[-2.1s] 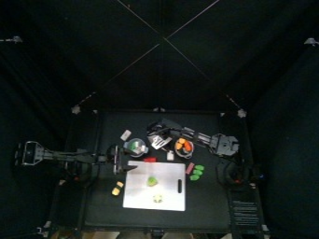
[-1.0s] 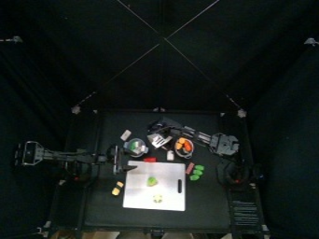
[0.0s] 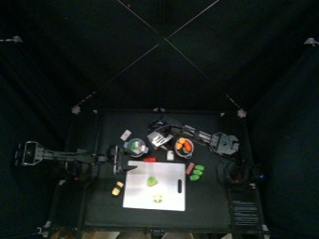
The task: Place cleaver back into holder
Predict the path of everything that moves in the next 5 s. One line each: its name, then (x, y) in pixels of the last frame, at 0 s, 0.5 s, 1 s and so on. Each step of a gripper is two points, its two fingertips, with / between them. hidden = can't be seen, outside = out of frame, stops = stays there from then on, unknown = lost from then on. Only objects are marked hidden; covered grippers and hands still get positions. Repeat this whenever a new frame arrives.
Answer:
robot's right gripper: (168, 148)/(170, 146) (167, 147)/(168, 146) (166, 147)/(167, 145) (163, 147)/(166, 144) (162, 145)/(167, 142) (162, 146)/(167, 142) (161, 145)/(166, 141) (158, 145)/(163, 141) (157, 142)/(163, 137) (156, 143)/(164, 136) (160, 144)/(168, 136)

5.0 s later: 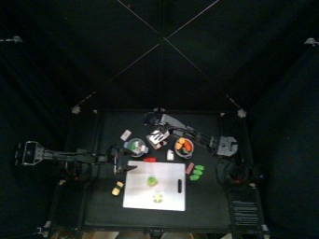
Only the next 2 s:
robot's left gripper: (133, 154)/(133, 166) (133, 155)/(132, 167) (132, 155)/(132, 167) (131, 159)/(130, 171) (131, 165)/(129, 177)
robot's right gripper: (161, 144)/(169, 136) (177, 149)/(185, 141) (178, 158)/(185, 150) (174, 168)/(179, 159) (170, 177)/(173, 166)

